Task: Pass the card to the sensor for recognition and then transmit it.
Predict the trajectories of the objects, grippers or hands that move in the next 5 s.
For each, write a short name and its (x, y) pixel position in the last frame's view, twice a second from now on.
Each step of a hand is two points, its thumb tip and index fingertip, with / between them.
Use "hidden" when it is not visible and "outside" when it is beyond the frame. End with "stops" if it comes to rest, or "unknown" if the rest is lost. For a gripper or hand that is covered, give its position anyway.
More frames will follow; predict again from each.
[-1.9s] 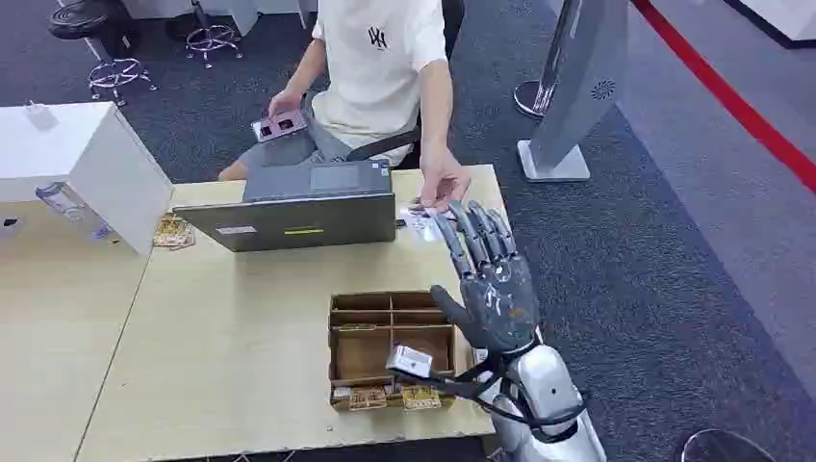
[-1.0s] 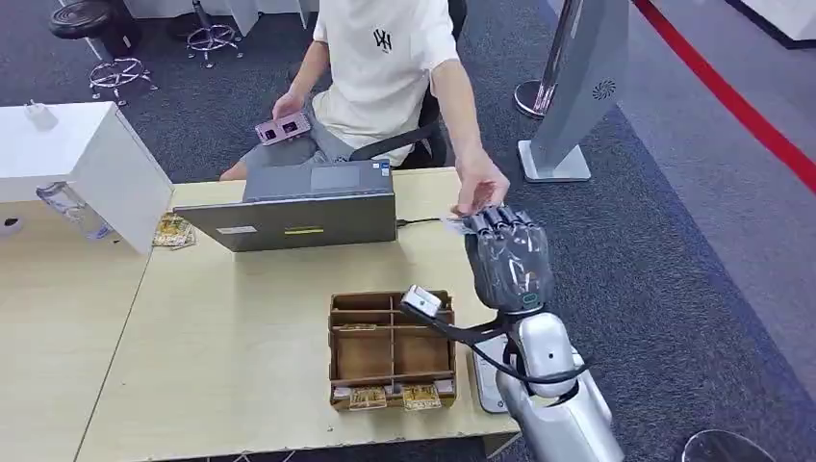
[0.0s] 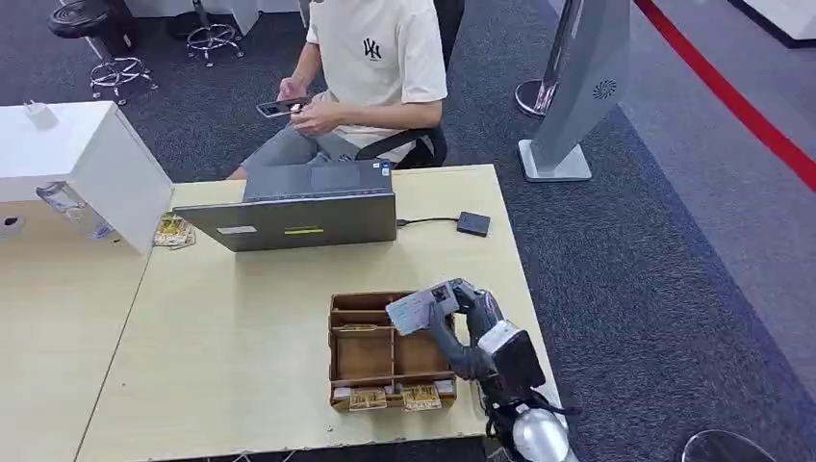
white ID card: (422, 308) (500, 329) (540, 337) (536, 342) (519, 354) (510, 356) (507, 348) (505, 337) (540, 299) (588, 278) (504, 258)
robot hand: (433, 310)/(453, 288) (510, 333)/(533, 317) (549, 342)/(570, 326) (545, 347)/(562, 330) (528, 356)/(539, 337) (520, 356)/(529, 337) (517, 348)/(526, 329) (515, 337)/(524, 319) (548, 304)/(570, 291) (595, 287)/(631, 278) (510, 269)/(521, 255)
human hand on the right: (294, 110)/(292, 121) (305, 97)/(288, 114) (304, 96)/(285, 113) (315, 102)/(298, 122) (320, 105)/(303, 125) (312, 101)/(294, 118) (309, 100)/(291, 116) (307, 101)/(289, 116) (315, 105)/(300, 123) (320, 107)/(305, 125) (331, 104)/(329, 118)

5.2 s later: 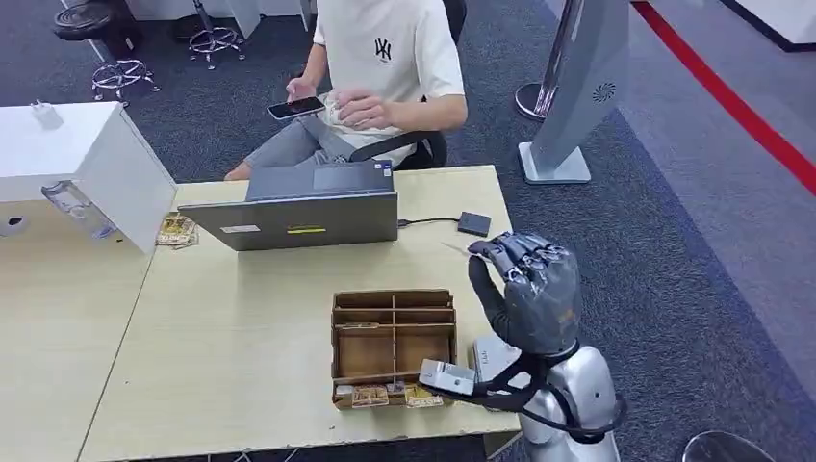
white ID card: (471, 250) (442, 152) (395, 148) (366, 144) (348, 131) (348, 125) (347, 131) hidden hidden hidden hidden
robot hand: (476, 262)/(477, 246) (441, 166)/(450, 148) (395, 193)/(388, 160) (384, 240)/(371, 187) (384, 277)/(375, 209) (356, 408)/(367, 267) (394, 417)/(310, 336) (396, 417)/(311, 325) (340, 436)/(328, 310) (349, 384)/(360, 295) (380, 358)/(383, 321)
human hand on the right: (335, 103)/(339, 115) (431, 139)/(447, 143) (400, 141)/(410, 150) (365, 138)/(370, 150) (342, 120)/(343, 131) (331, 117)/(338, 128) (333, 124)/(338, 137) (337, 126)/(343, 139) (339, 128)/(345, 140) (333, 124)/(338, 137) (324, 121)/(329, 133)

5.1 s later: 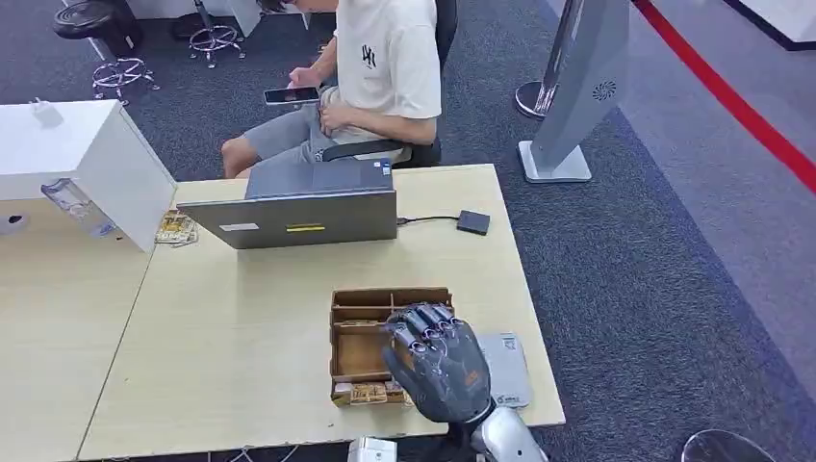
yellow printed card: hidden (427, 324) (427, 324) (427, 324) (427, 324) (427, 324) (437, 326) (444, 329) (453, 296) (442, 288) (391, 271)
robot hand: (386, 352)/(388, 327) (403, 351)/(399, 297) (408, 349)/(405, 304) (414, 347)/(412, 311) (417, 344)/(415, 308) (421, 341)/(421, 304) (429, 337)/(430, 314) (430, 333)/(432, 318) (467, 302)/(477, 287) (460, 297)/(469, 280) (396, 279)/(399, 264)

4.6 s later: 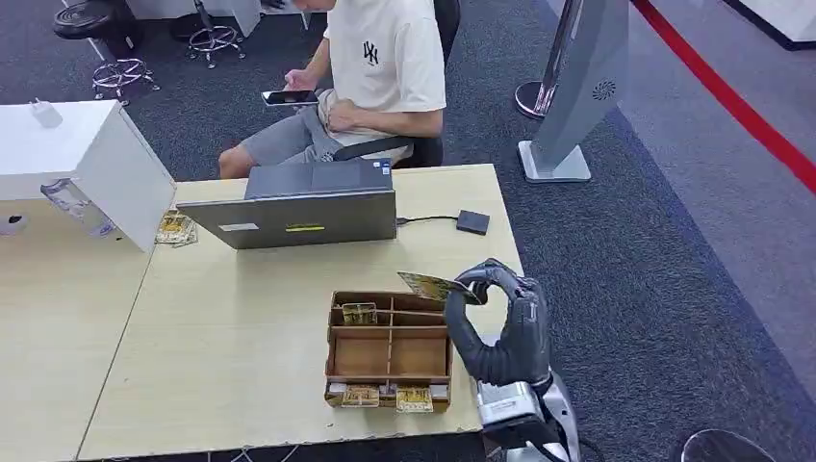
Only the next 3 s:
white ID card: hidden hidden (402, 152) (417, 170) (432, 188) stops
yellow printed card: (439, 288) (379, 267) (361, 198) (367, 189) (374, 180) (408, 159) (447, 183)
robot hand: (455, 297)/(464, 280) (381, 274)/(383, 260) (356, 212)/(349, 190) (356, 203)/(351, 183) (357, 193)/(352, 175) (311, 252)/(312, 166) (349, 325)/(291, 221)
human hand on the right: (326, 116)/(331, 129) (326, 115)/(331, 128) (399, 144)/(409, 158) (389, 153)/(401, 165) (379, 162)/(393, 171) (406, 156)/(419, 161) (439, 177)/(445, 186)

